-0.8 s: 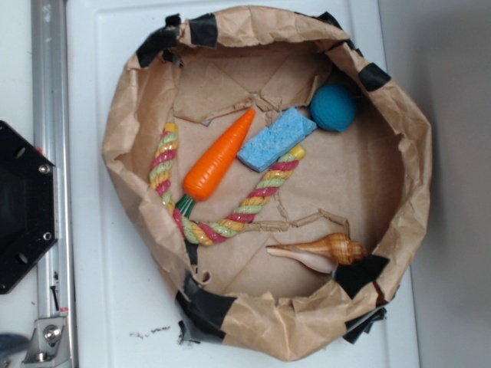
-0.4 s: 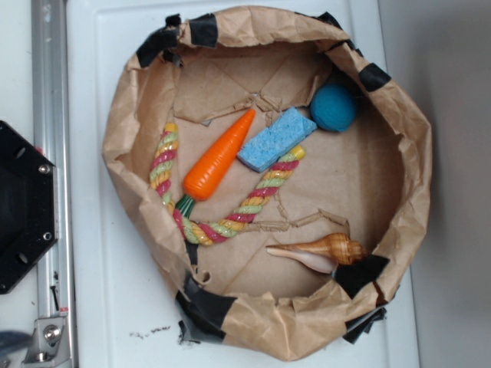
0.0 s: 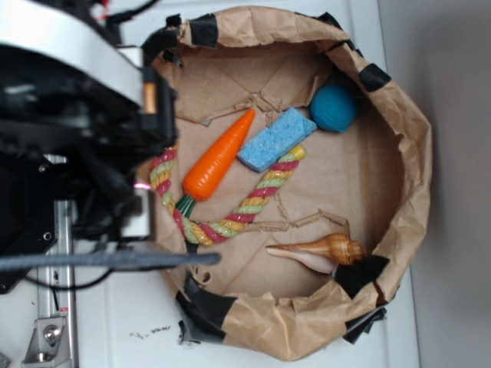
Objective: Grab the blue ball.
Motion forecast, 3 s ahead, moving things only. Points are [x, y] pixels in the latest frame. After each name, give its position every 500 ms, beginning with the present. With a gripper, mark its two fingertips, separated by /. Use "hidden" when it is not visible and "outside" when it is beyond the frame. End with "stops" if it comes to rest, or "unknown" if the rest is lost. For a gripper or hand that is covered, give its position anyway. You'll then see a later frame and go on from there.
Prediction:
black robot gripper: [138, 81]/[140, 203] [251, 76]/[255, 184] [292, 70]/[300, 162] [326, 73]/[326, 149] [336, 86]/[330, 132] [311, 89]/[300, 141] [296, 90]/[282, 147]

